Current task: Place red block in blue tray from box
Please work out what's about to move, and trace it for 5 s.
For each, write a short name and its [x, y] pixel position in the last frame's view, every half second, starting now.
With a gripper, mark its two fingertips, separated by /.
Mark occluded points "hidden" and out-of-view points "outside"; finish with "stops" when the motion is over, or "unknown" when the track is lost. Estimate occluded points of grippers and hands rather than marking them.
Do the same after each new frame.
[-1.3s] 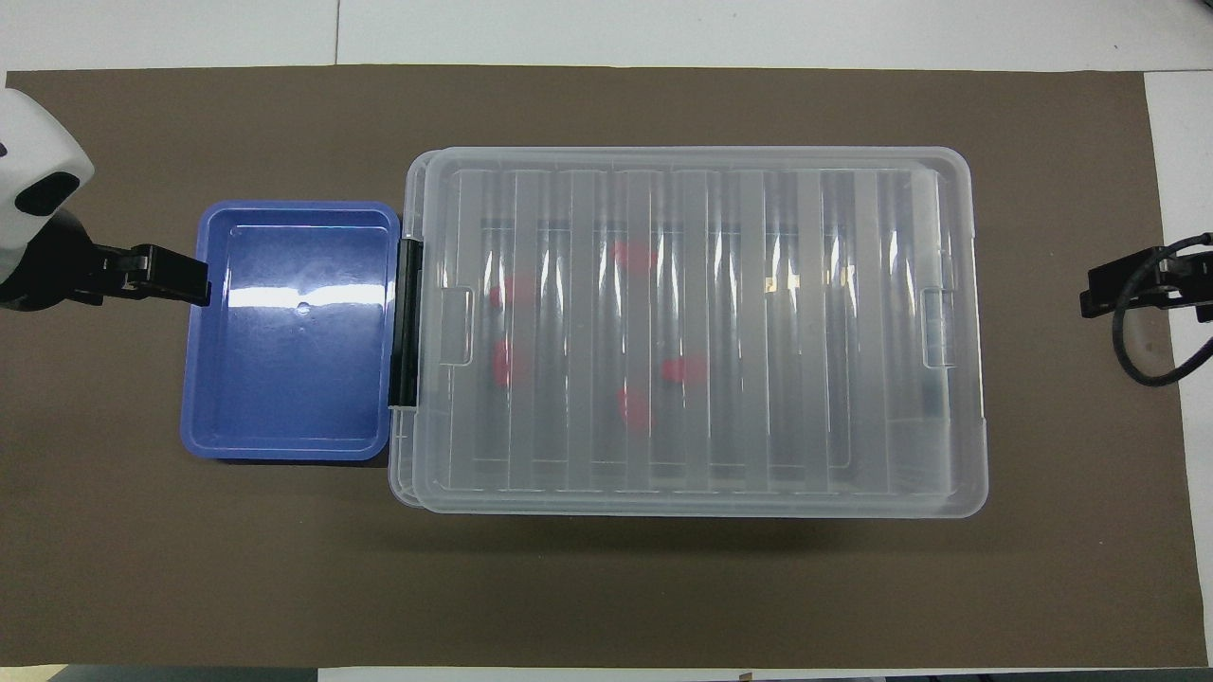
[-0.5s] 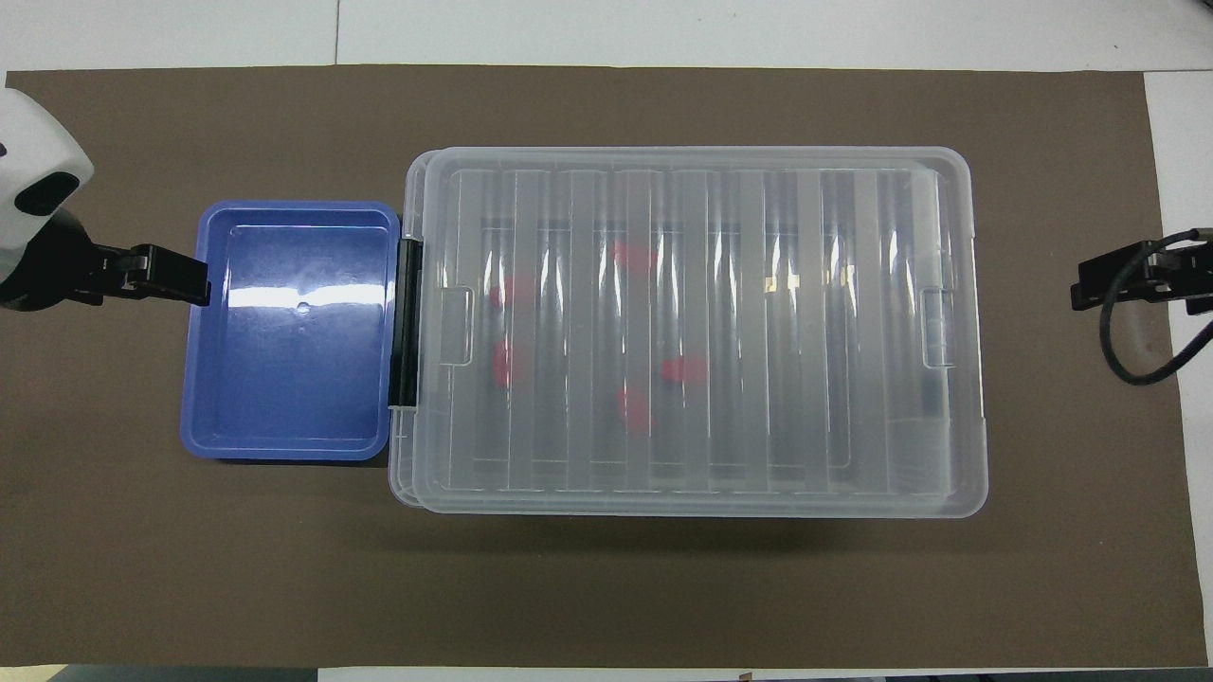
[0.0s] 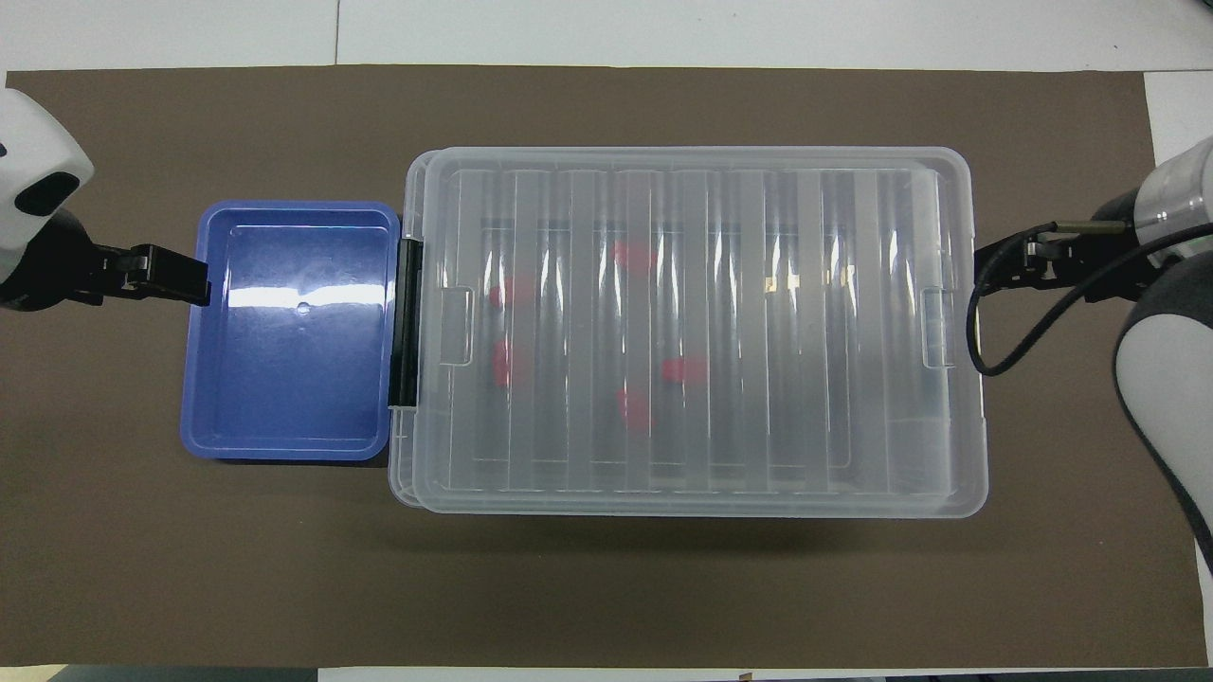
clear plastic lid: [699, 332] [701, 332] [702, 332] [710, 332] [764, 332] [818, 333] [863, 336] [883, 337] stops
robot's left gripper: [194, 288]/[92, 289] [194, 288]/[92, 289] [194, 288]/[92, 289] [194, 288]/[92, 289] [194, 288]/[92, 289] [194, 288]/[92, 289] [196, 288]/[93, 288] [312, 300]/[214, 288] [485, 336]/[398, 329] [552, 363]/[477, 359] [552, 374]/[484, 379]
robot's right gripper: [1089, 289]/[988, 285] [1016, 308]/[927, 305] [1028, 343]/[945, 338] [1053, 356]/[971, 351] [1106, 350]/[1025, 347] [1161, 346]/[1078, 348] [1211, 344]/[1129, 351] outside/[1150, 355] outside/[1151, 346] outside/[1201, 318] outside/[1152, 347]

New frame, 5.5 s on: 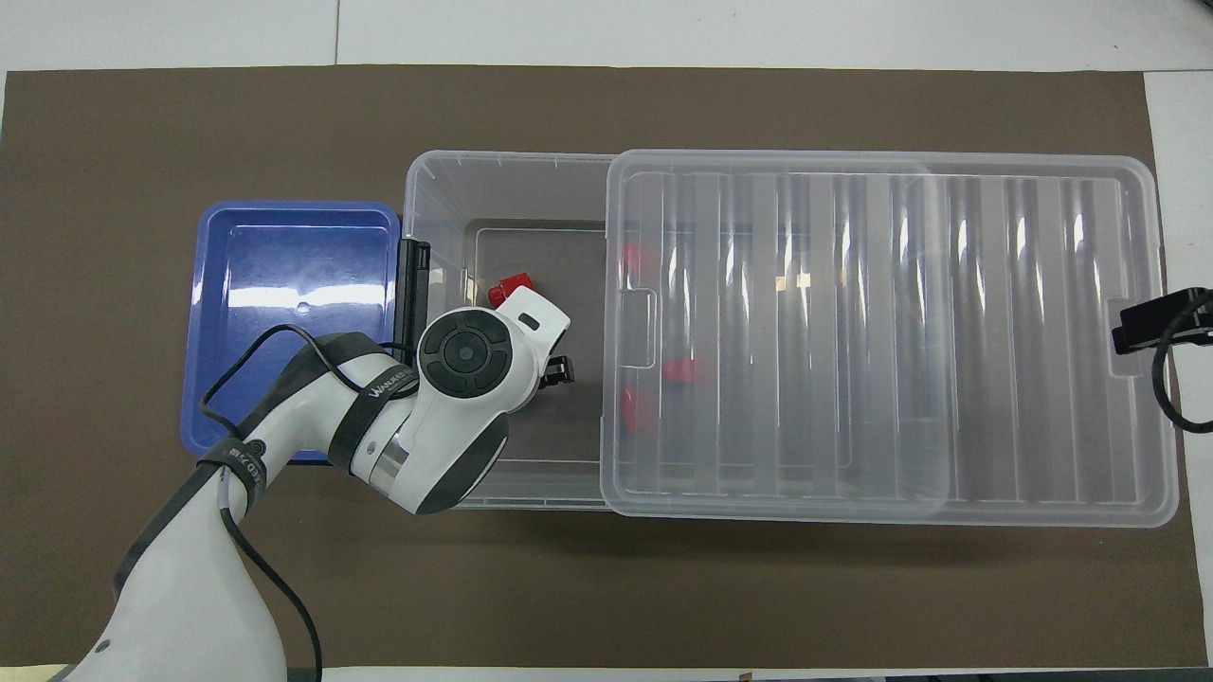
clear plastic lid: [885, 337] [885, 337] [885, 337] [885, 337] [885, 337] [885, 337] [885, 337] [885, 337] [885, 337] [875, 336] [833, 334]
red block: hidden hidden hidden hidden [297, 308] [271, 313] [296, 324] stops
robot's left gripper: [546, 370]/[480, 382] [526, 364]/[499, 371] [512, 362]/[486, 369] [461, 359]/[431, 368] [303, 326]/[272, 331] [263, 328]/[235, 329] [304, 335]/[280, 335] [299, 319]/[225, 320] [229, 269]/[136, 268] [177, 298]/[69, 298] [183, 304]/[78, 305]
robot's right gripper: outside/[1128, 341] outside/[1119, 318] outside/[1108, 315] [1211, 312]/[1106, 313] [1211, 313]/[1107, 314] [1211, 313]/[1107, 314] outside/[1164, 310] outside outside [1156, 333]/[1155, 333] [1111, 327]/[1110, 327]

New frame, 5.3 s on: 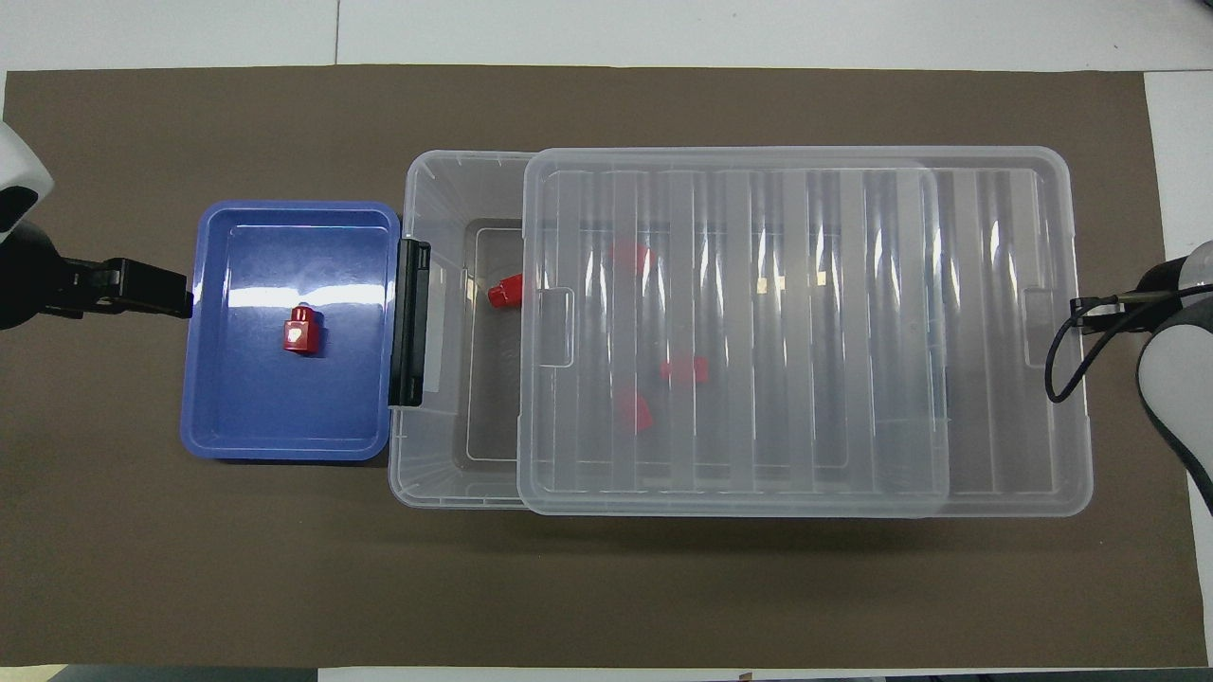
clear plastic lid: [802, 332] [744, 332] [714, 333] [709, 333] [709, 333] [709, 333] [706, 333] [689, 333] stops
robot's right gripper: [1080, 323]/[1079, 323] [1020, 319]/[1019, 319] [993, 323]/[993, 323] [988, 325]/[987, 325] [988, 325]/[987, 325] [987, 325]/[986, 325] [985, 325]/[985, 325] [968, 326]/[967, 326] [993, 326]/[992, 326] [1142, 348]/[1140, 348] [1178, 348]/[1115, 341]

